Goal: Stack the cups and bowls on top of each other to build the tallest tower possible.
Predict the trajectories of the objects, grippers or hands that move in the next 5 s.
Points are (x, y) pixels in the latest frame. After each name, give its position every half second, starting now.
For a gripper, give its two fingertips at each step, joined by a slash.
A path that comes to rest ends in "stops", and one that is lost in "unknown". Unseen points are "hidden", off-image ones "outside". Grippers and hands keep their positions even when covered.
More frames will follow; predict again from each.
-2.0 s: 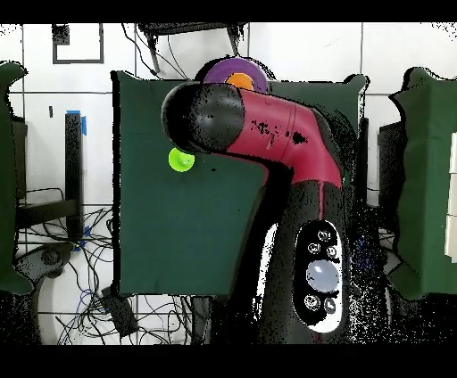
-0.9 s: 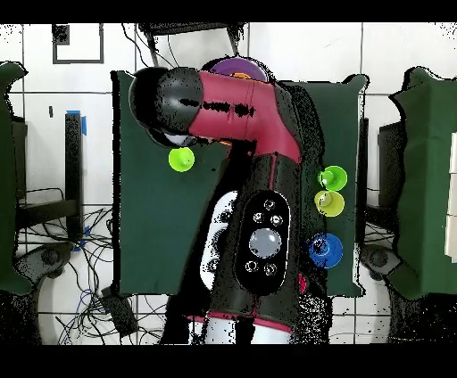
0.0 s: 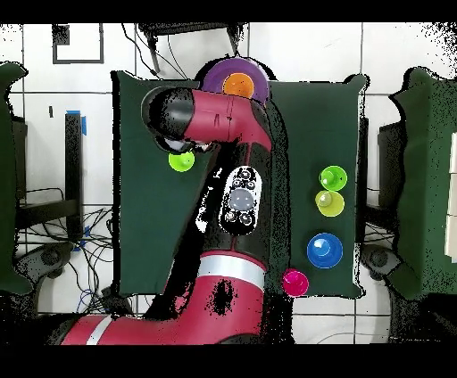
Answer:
gripper: (197, 134)/(209, 143) (196, 132)/(207, 141) (188, 131)/(199, 141) (184, 143)/(195, 152) (186, 153)/(197, 162) (189, 163)/(199, 172) (192, 175)/(202, 184) (197, 179)/(198, 180) (197, 172)/(198, 172) (197, 166)/(197, 166) (196, 163)/(196, 163)

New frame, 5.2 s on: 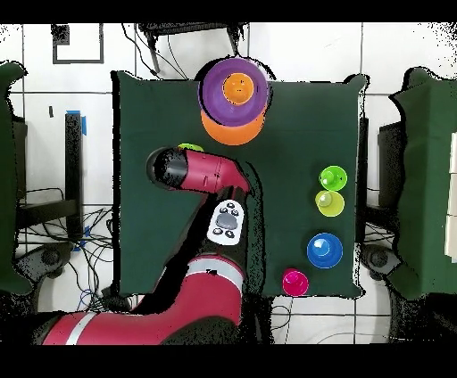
lime green cup: (189, 156) hidden hidden hidden hidden hidden (194, 132) (189, 123) (187, 109) (192, 88) (198, 82)
gripper: (196, 164)/(196, 164) (193, 169)/(193, 169) (190, 174)/(190, 174) (195, 160)/(195, 160) (207, 142)/(207, 142) (206, 141)/(206, 141) (201, 134)/(201, 134) (196, 126)/(196, 126) (197, 108)/(197, 108) (206, 84)/(206, 84) (208, 80)/(208, 80)

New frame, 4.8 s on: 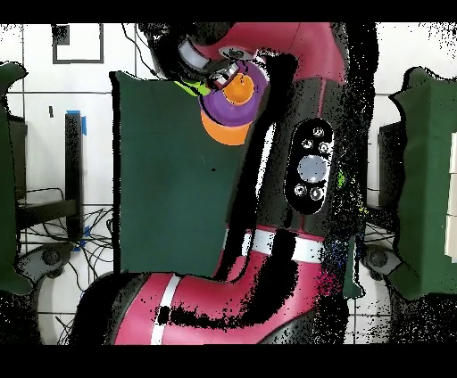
lime green cup: (196, 81) (200, 82) (207, 76) (212, 71) (220, 66) (223, 66) (225, 65) (230, 63) (241, 61) (249, 61) (248, 61)
gripper: (208, 79)/(208, 79) (211, 80)/(211, 80) (221, 74)/(221, 74) (227, 71)/(227, 71) (235, 70)/(235, 70) (238, 72)/(238, 72) (237, 72)/(237, 72) (245, 69)/(245, 69) (256, 67)/(256, 67) (264, 68)/(264, 68) (261, 67)/(261, 67)

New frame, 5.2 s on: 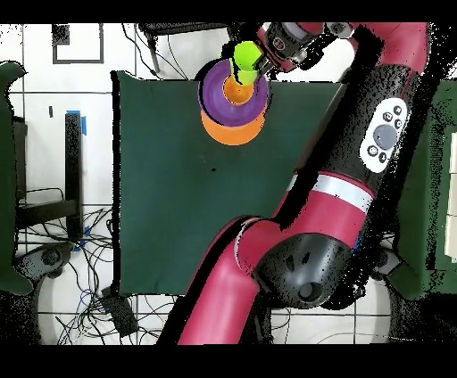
lime green cup: (247, 61) (247, 62) (245, 62) (241, 62) (236, 60) (234, 61) (238, 65) (241, 65) (237, 61) stops
gripper: (261, 67)/(261, 67) (261, 68)/(261, 68) (259, 69)/(259, 69) (256, 67)/(256, 67) (251, 64)/(251, 64) (249, 66)/(249, 66) (254, 69)/(254, 69) (256, 71)/(256, 71) (251, 66)/(251, 66) stops

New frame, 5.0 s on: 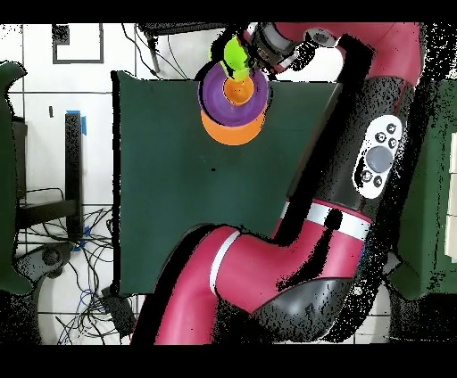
lime green cup: (236, 58) (238, 60) (242, 60) (246, 58) (249, 57) (252, 58) (253, 59) (251, 58) (249, 56) stops
gripper: (253, 64)/(253, 64) (254, 66)/(254, 66) (258, 67)/(258, 67) (262, 62)/(262, 62) (266, 63)/(266, 63) (269, 64)/(269, 64) (270, 68)/(270, 68) (267, 64)/(267, 64) (266, 64)/(266, 64) stops

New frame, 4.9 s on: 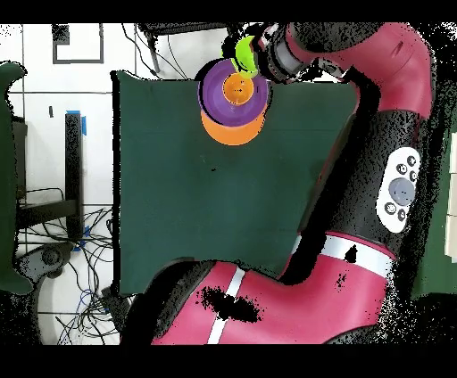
lime green cup: (247, 56) (246, 57) (245, 58) (244, 58) (241, 57) (238, 62) (236, 64) (237, 63) (238, 63) (233, 65) (231, 68)
gripper: (264, 64)/(264, 64) (264, 65)/(264, 65) (262, 67)/(262, 67) (261, 68)/(261, 68) (257, 66)/(257, 66) (255, 70)/(255, 70) (254, 74)/(254, 74) (254, 73)/(254, 73) (255, 73)/(255, 73) (249, 75)/(249, 75) (247, 78)/(247, 78)

